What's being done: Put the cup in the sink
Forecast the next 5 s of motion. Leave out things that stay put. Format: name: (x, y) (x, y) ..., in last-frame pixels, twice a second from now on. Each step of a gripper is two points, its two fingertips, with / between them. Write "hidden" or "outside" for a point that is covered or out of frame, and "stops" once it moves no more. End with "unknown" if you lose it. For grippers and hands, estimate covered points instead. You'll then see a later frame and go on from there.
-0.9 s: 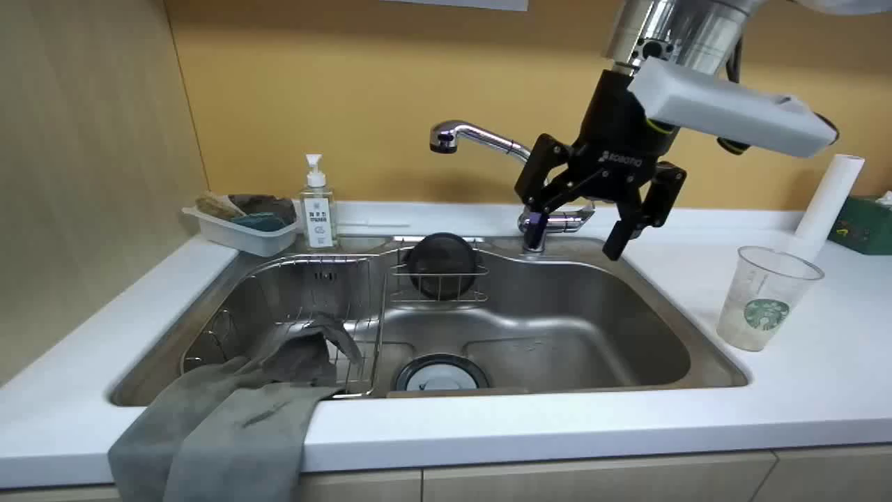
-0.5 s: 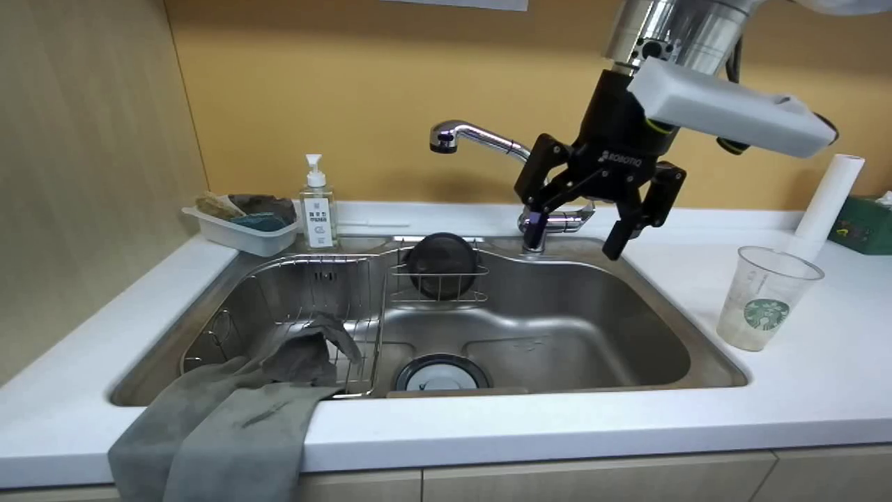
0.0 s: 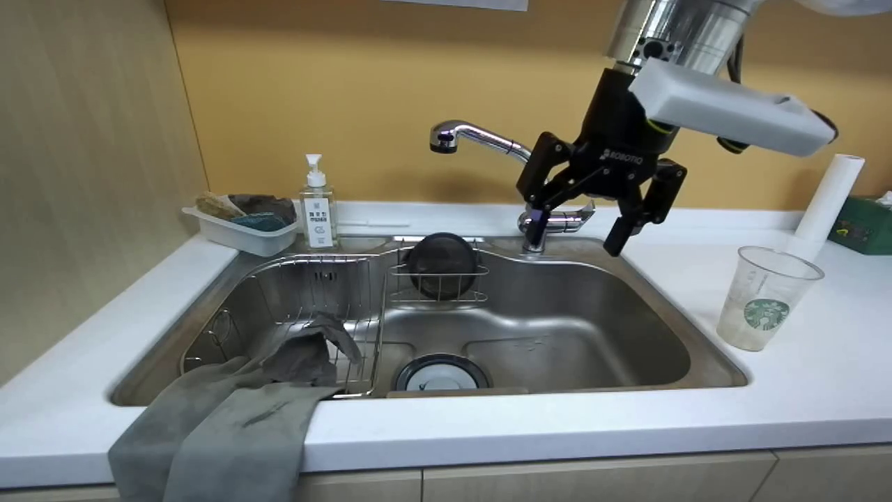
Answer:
clear plastic Starbucks cup: (767, 298) (767, 298) (767, 298) (767, 298) (767, 298) (767, 298) (767, 298) (767, 298) (764, 296) (730, 279) (653, 275)
gripper: (606, 247)/(535, 237) (704, 199)/(636, 200) (775, 177)/(703, 183) (800, 188)/(740, 198) (837, 217)/(794, 232) (802, 239)/(763, 256) (780, 258)/(741, 272) (764, 268)/(735, 275) (759, 271)/(751, 273) (730, 252)/(728, 253) (641, 243)/(639, 244)

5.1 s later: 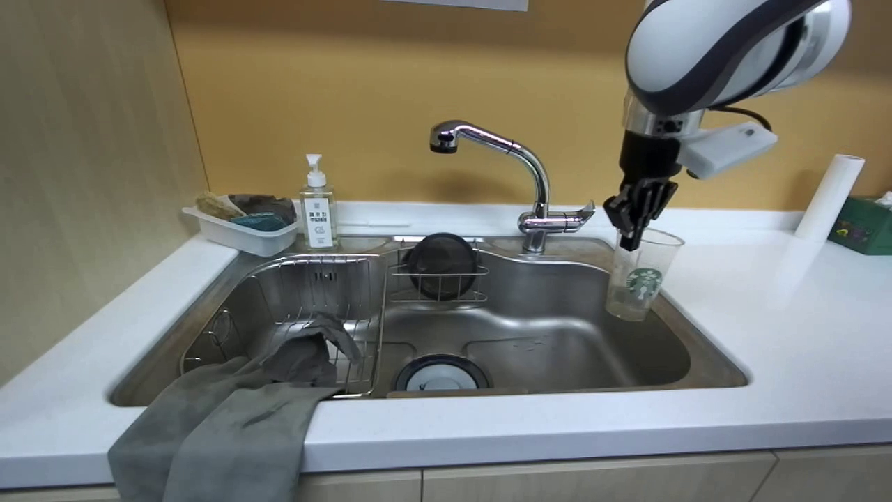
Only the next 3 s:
clear plastic Starbucks cup: (641, 275) (586, 303) (575, 307) (582, 308) (576, 320) (565, 329) (562, 326)
gripper: (630, 246)/(628, 247) (570, 278)/(568, 279) (562, 285)/(560, 286) (568, 291)/(567, 292) (562, 306)/(561, 307) (550, 315)/(549, 316) (550, 310)/(542, 315)

